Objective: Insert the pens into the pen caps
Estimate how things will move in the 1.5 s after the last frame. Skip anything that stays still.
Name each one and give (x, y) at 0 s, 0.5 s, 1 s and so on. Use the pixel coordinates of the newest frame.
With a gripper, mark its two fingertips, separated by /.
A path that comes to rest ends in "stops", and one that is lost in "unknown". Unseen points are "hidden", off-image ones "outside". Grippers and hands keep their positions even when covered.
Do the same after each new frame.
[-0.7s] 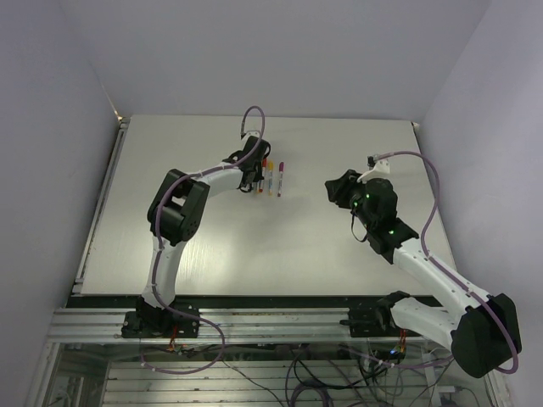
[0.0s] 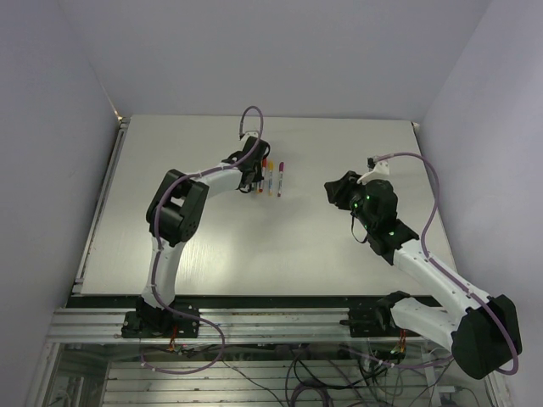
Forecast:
robot's left gripper: (252, 176)/(255, 176) (251, 165)/(255, 165) (228, 165)/(232, 164) (193, 175)/(196, 174)
robot's right gripper: (327, 184)/(336, 185) (328, 183)/(336, 184) (369, 188)/(375, 193) (387, 206)/(397, 217)

